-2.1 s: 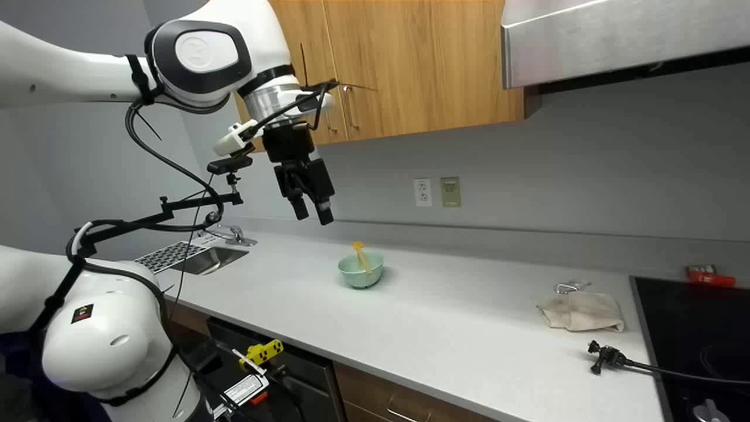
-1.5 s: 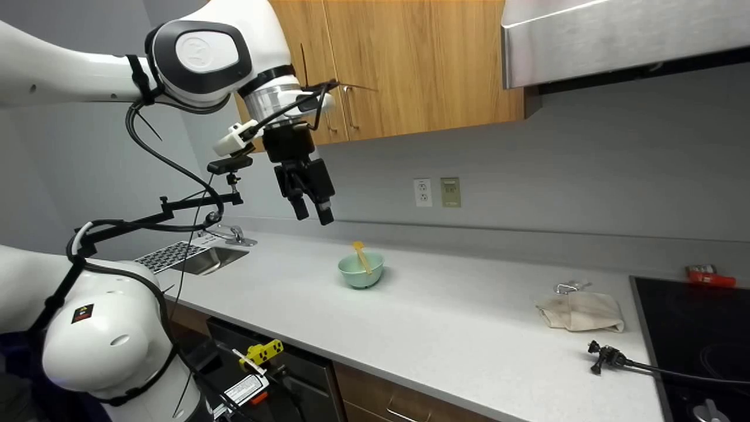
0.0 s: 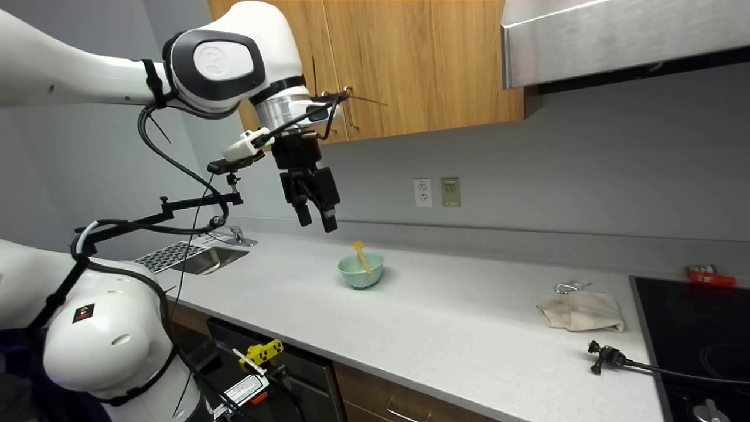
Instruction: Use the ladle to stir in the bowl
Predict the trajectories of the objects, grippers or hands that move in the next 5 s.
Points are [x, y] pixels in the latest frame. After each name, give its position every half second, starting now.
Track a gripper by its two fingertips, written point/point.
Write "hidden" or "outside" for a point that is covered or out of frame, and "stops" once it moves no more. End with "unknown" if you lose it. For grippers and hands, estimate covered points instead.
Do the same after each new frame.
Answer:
gripper: [332, 229]/[309, 225] [333, 232]/[310, 227] [354, 244]/[327, 237] [362, 250]/[331, 242] [365, 250]/[333, 241] [366, 245]/[334, 239] [351, 242]/[321, 239] [349, 244]/[319, 241] [357, 250]/[328, 249] [365, 244]/[335, 244] [363, 242]/[333, 242]

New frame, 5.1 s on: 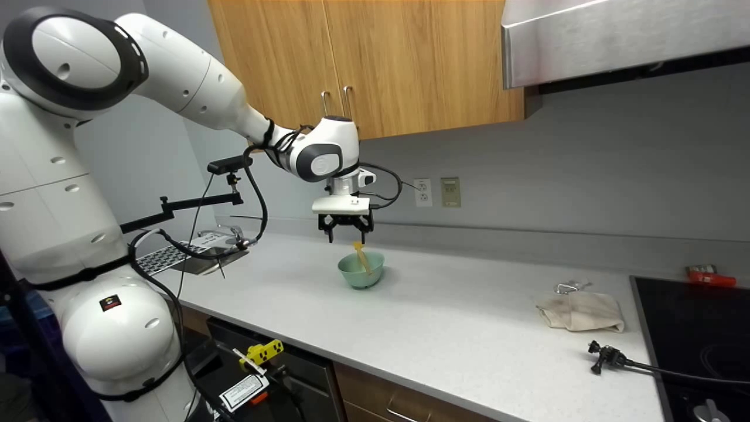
gripper: [363, 242]/[333, 242] [364, 246]/[334, 246] [362, 254]/[333, 254] [357, 258]/[329, 258] [362, 260]/[334, 262] [371, 256]/[345, 260] [374, 254]/[348, 258] [365, 258]/[339, 263] [368, 261]/[343, 267] [369, 266]/[345, 271] [371, 268]/[348, 272]

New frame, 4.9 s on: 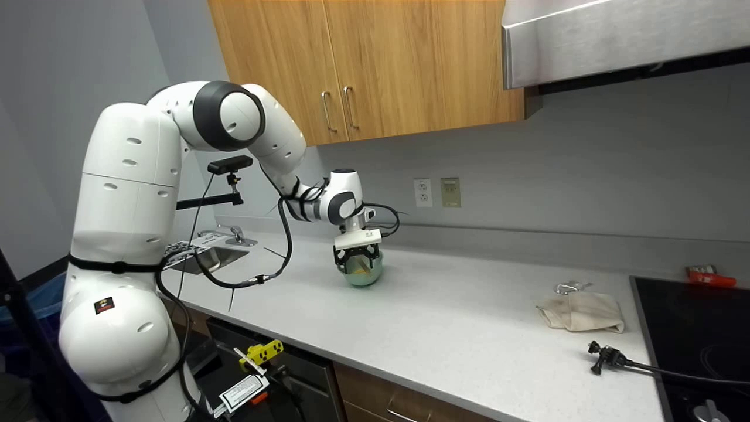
gripper: [371, 268]/[348, 272] [368, 267]/[351, 271] [359, 268]/[354, 269] [356, 265]/[351, 266] [355, 258]/[350, 259] [360, 257]/[356, 258] [367, 263]/[362, 263] [370, 277]/[365, 277] [375, 274]/[369, 274] [378, 266]/[373, 266] [372, 274]/[367, 275]

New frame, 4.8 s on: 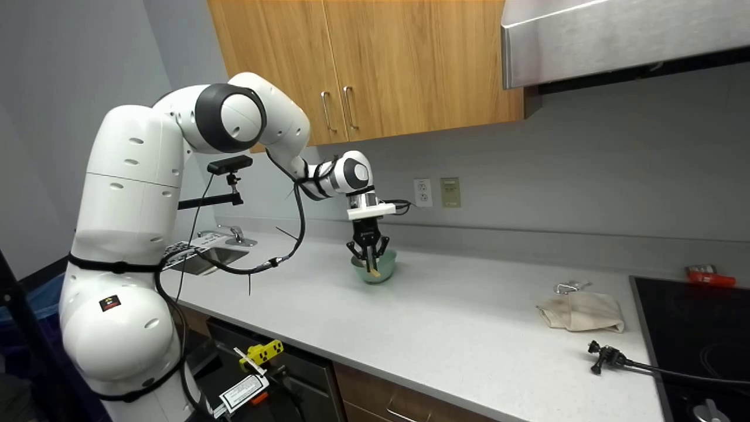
yellow ladle: [373, 261] [369, 265] [373, 261] [380, 258] [379, 258] [376, 260] [378, 257] [377, 257] [376, 257] [380, 255] [386, 252]
gripper: [376, 271]/[370, 272] [372, 274]/[367, 275] [376, 269]/[371, 270] [386, 264]/[381, 266] [387, 262]/[382, 264] [381, 265]/[377, 267] [388, 260]/[384, 262] [391, 255]/[387, 258] [384, 259]/[380, 262] [386, 254]/[382, 257] [393, 246]/[390, 250]

